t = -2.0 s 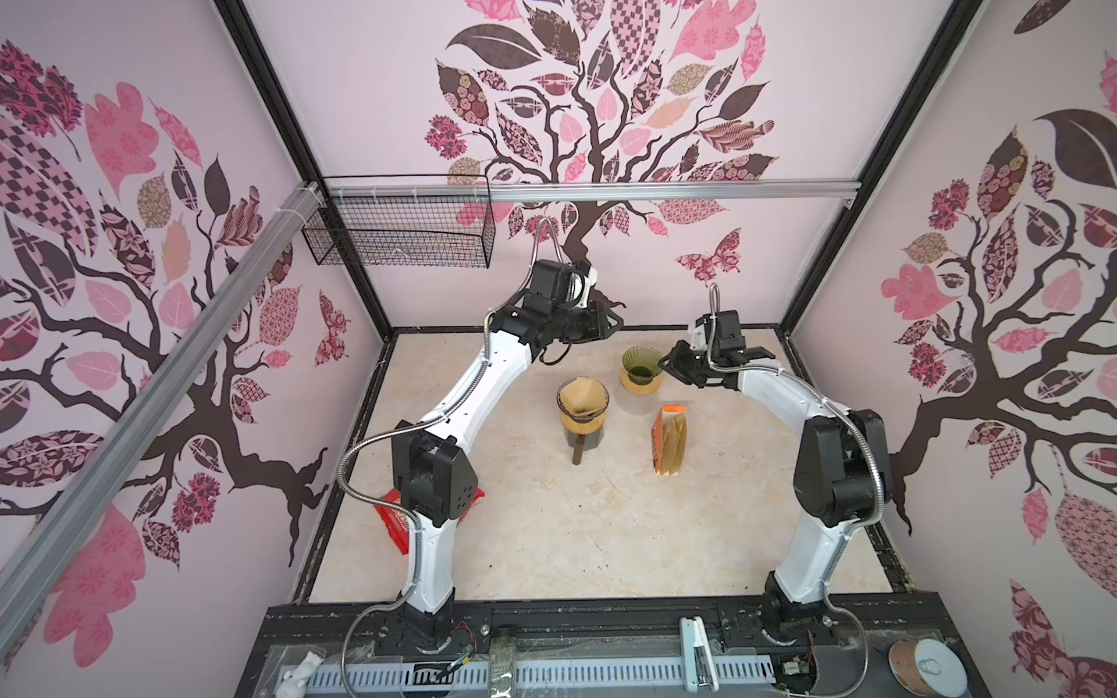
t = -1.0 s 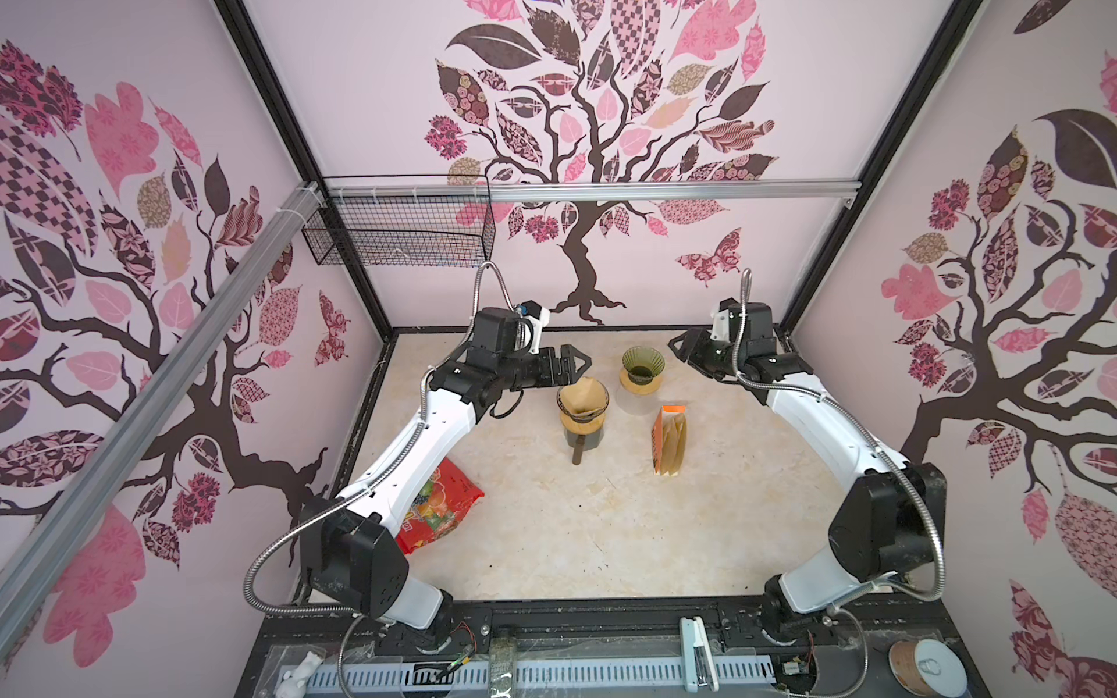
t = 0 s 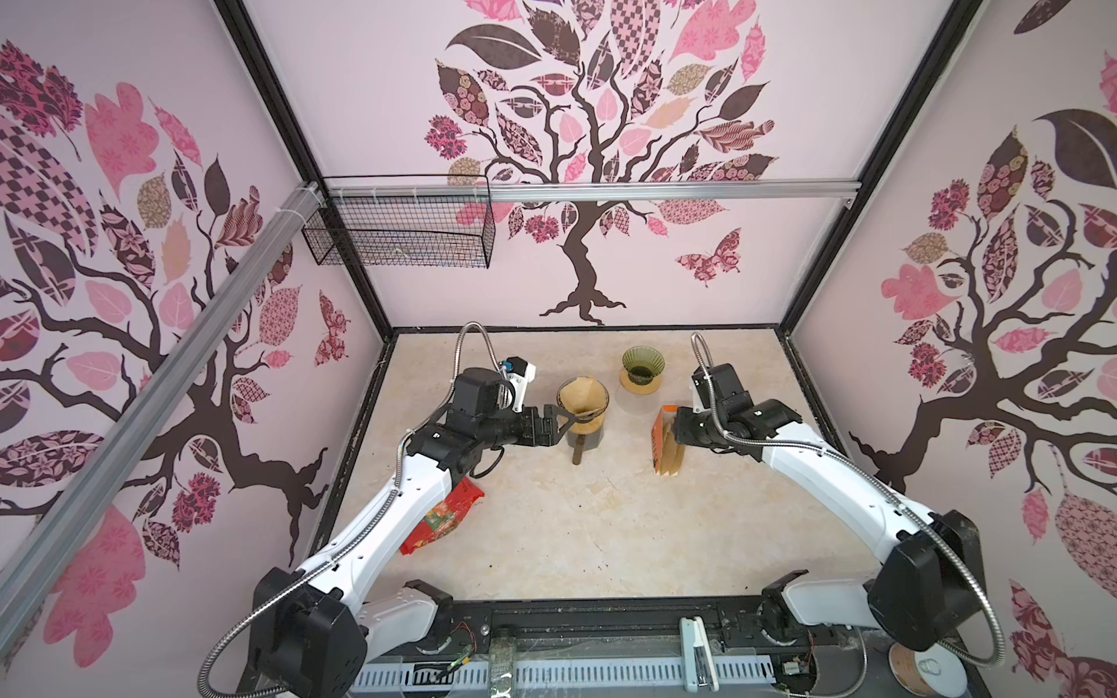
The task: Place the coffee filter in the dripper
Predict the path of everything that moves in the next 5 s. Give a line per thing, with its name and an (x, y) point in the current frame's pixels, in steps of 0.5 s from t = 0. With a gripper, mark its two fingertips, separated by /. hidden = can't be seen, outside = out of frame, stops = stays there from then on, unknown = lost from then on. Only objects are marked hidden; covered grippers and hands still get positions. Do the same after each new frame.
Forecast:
brown paper coffee filter: (670, 440) (670, 440) (670, 440) (670, 440) (670, 440) (670, 440) (670, 440) (669, 440) (667, 431) (657, 381) (648, 359)
right gripper: (672, 435)/(675, 417) (667, 436)/(668, 419) (665, 436)/(665, 419) (662, 435)/(662, 418) (659, 433)/(659, 418) (658, 433)/(658, 423) (659, 434)/(659, 428) (663, 433)/(663, 428) (668, 422)/(668, 417) (661, 374)/(661, 368) (651, 349)/(651, 344)

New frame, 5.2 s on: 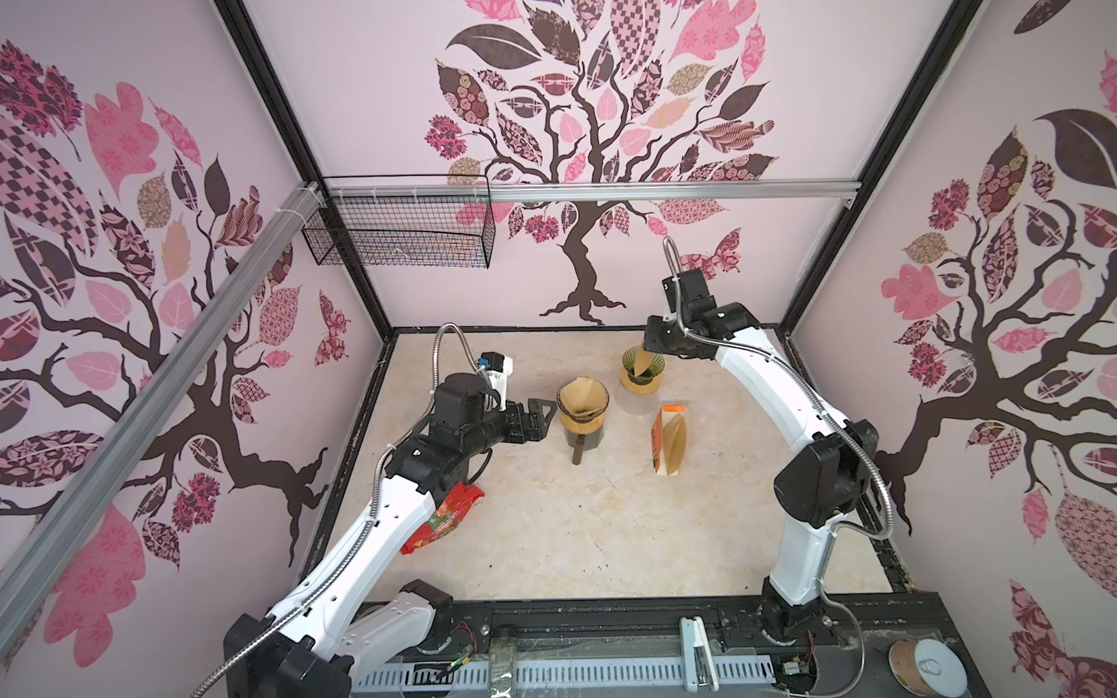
right gripper: (646, 346)/(646, 340) (647, 350)/(647, 345) (648, 354)/(648, 349) (649, 357)/(649, 351) (646, 355)/(646, 349) (642, 363)/(642, 357) (640, 365)/(642, 359) (639, 363)/(644, 359) (639, 363)/(644, 359) (654, 355)/(660, 346) (666, 347)/(672, 334)

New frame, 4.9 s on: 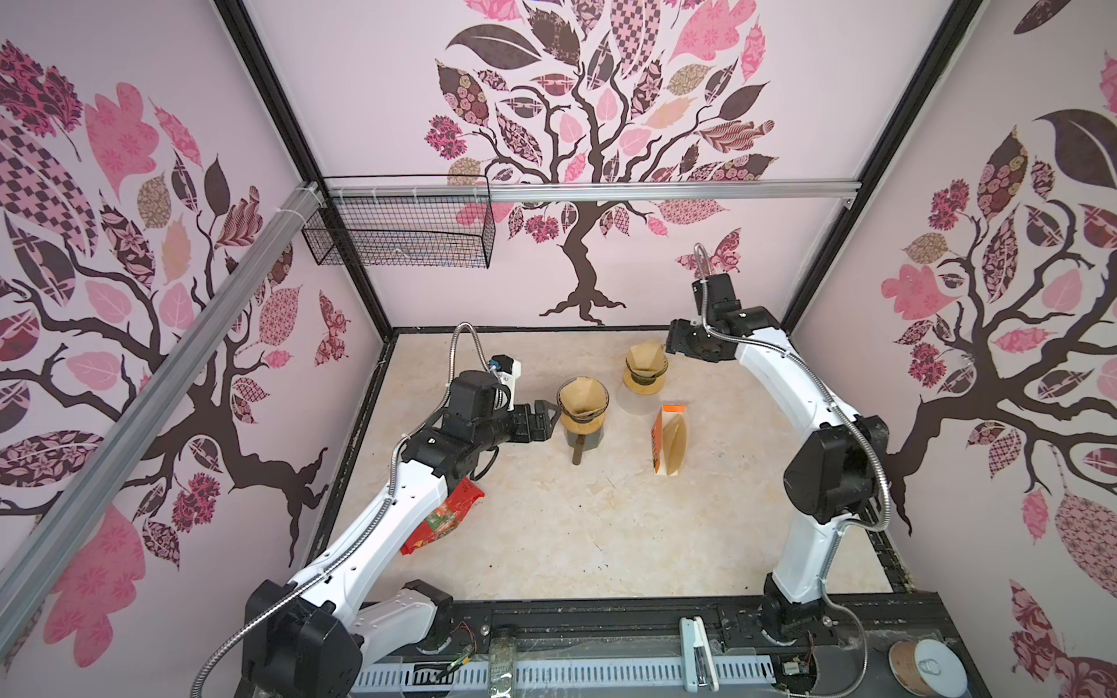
left gripper: (557, 421)/(562, 407) (558, 408)/(562, 393) (567, 352)/(572, 337) (615, 351)/(615, 340) (629, 356)/(626, 346) stops

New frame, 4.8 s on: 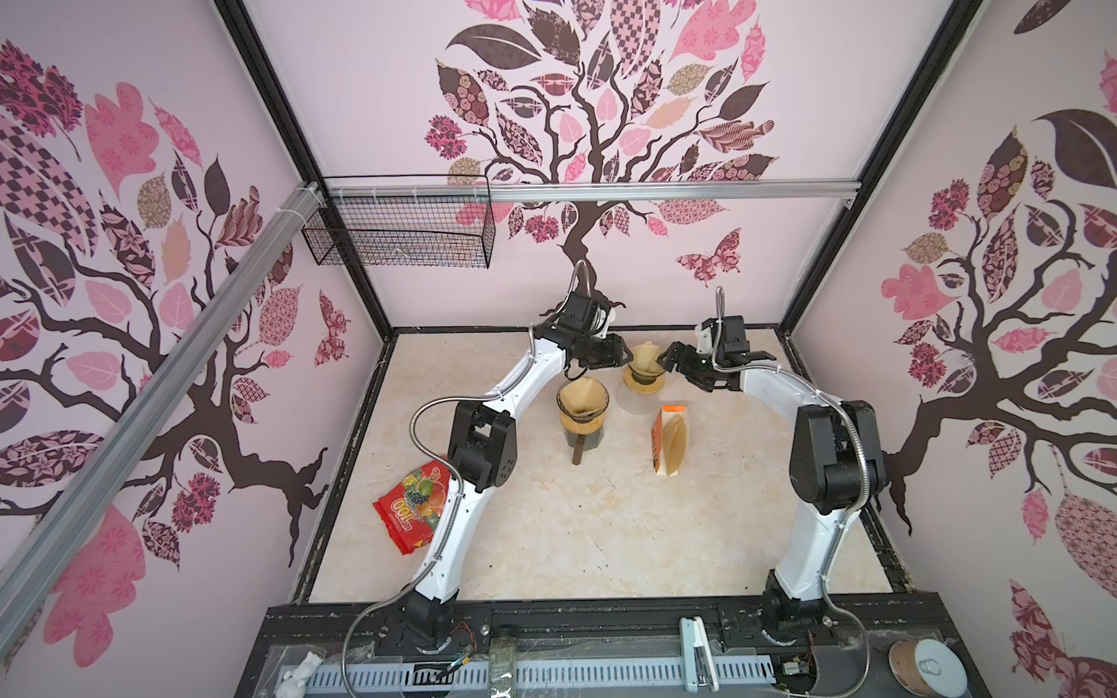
left gripper: (632, 359)/(628, 349) (632, 359)/(628, 349) (633, 359)/(629, 349) (635, 357)/(631, 346) (634, 352)/(631, 342) (631, 350)/(627, 339) (626, 349)/(622, 339) (617, 348)/(615, 337) (586, 343)/(589, 331) (558, 356)/(565, 341) (536, 392)/(539, 376)
right gripper: (658, 361)/(670, 346) (655, 362)/(669, 347) (654, 363)/(668, 347) (654, 363)/(667, 347) (653, 363)/(667, 347) (648, 363)/(662, 347) (640, 365)/(654, 350) (638, 362)/(650, 347) (646, 343)/(658, 328) (664, 319)/(679, 306) (686, 346)/(702, 336)

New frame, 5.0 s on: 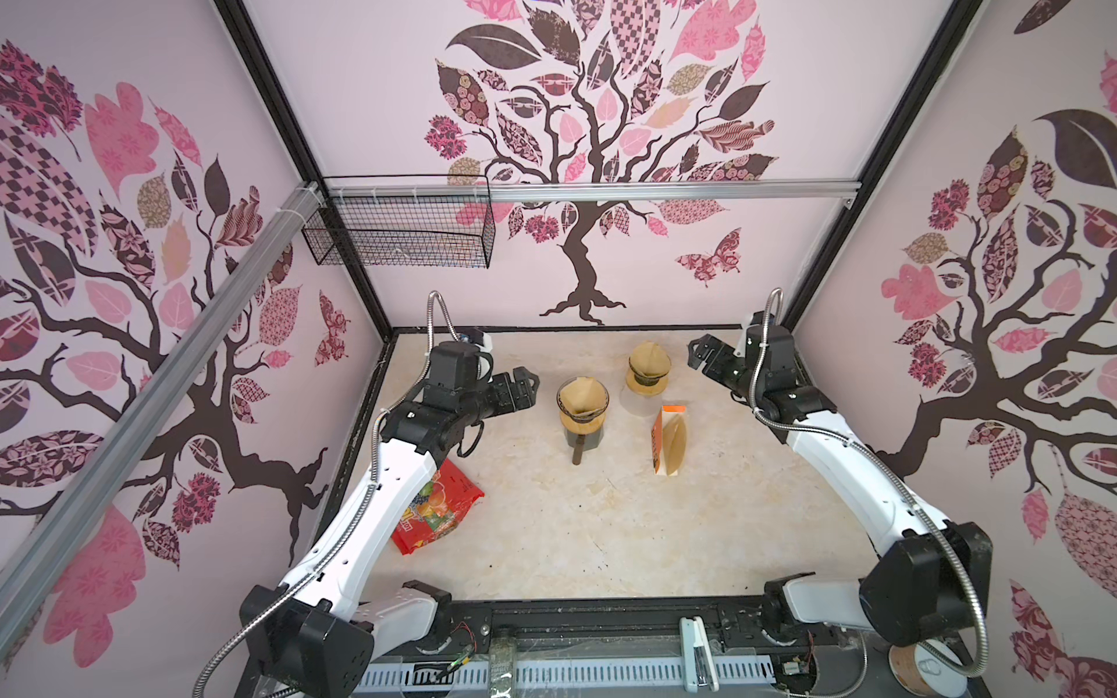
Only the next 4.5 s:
left gripper: (534, 394)/(538, 379) (489, 399)/(495, 382) (445, 407)/(465, 398) (413, 414)/(460, 404) (408, 423)/(463, 410) stops
right gripper: (688, 349)/(703, 339) (698, 390)/(706, 366) (705, 415)/(715, 388) (708, 416)/(720, 388) (708, 416)/(719, 388) (705, 432)/(716, 404) (710, 440)/(720, 411) stops

